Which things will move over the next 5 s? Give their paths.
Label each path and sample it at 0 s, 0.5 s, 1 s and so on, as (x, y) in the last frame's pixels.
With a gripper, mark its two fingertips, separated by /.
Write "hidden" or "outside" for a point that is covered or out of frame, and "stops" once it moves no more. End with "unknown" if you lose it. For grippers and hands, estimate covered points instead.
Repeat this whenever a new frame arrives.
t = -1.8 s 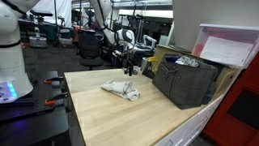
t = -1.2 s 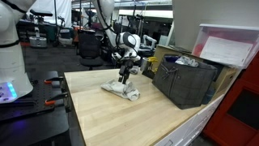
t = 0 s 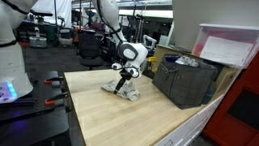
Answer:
gripper: (115, 94)/(118, 90) (115, 93)/(116, 92) (116, 92)/(116, 92) (118, 93)/(119, 91) (120, 92)/(120, 92) (120, 92)/(120, 92) (114, 81)/(114, 81) (111, 72)/(111, 72) (108, 70)/(108, 68) (110, 73)/(109, 69) (109, 77)/(106, 72)

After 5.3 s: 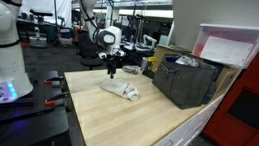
off-white cloth: (121, 89) (121, 89) (121, 89) (120, 89) (120, 88) (119, 88) (119, 87) (117, 82) (117, 79) (119, 81) (119, 84)
gripper: (112, 78)/(109, 74) (113, 78)/(109, 74) (111, 77)/(104, 73) (114, 82)/(106, 78) (113, 84)/(105, 81) (112, 85)/(106, 82) (110, 80)/(109, 80) (111, 70)/(111, 69) (118, 67)/(118, 66) (123, 73)/(123, 73) (122, 81)/(122, 80)

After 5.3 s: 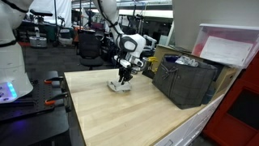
gripper: (122, 85)/(120, 82) (127, 80)/(120, 76) (122, 75)/(116, 71) (115, 79)/(112, 76) (112, 83)/(111, 83) (110, 88)/(110, 88) (112, 85)/(112, 85) (113, 73)/(113, 73) (117, 65)/(117, 65) (113, 68)/(111, 66) (115, 66)/(110, 61)

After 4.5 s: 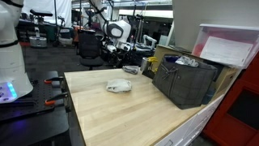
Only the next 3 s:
gripper: (113, 69)/(110, 66) (115, 66)/(110, 60) (117, 63)/(112, 57) (118, 61)/(112, 56) (123, 57)/(118, 51) (123, 50)/(117, 45) (121, 43)/(115, 38)

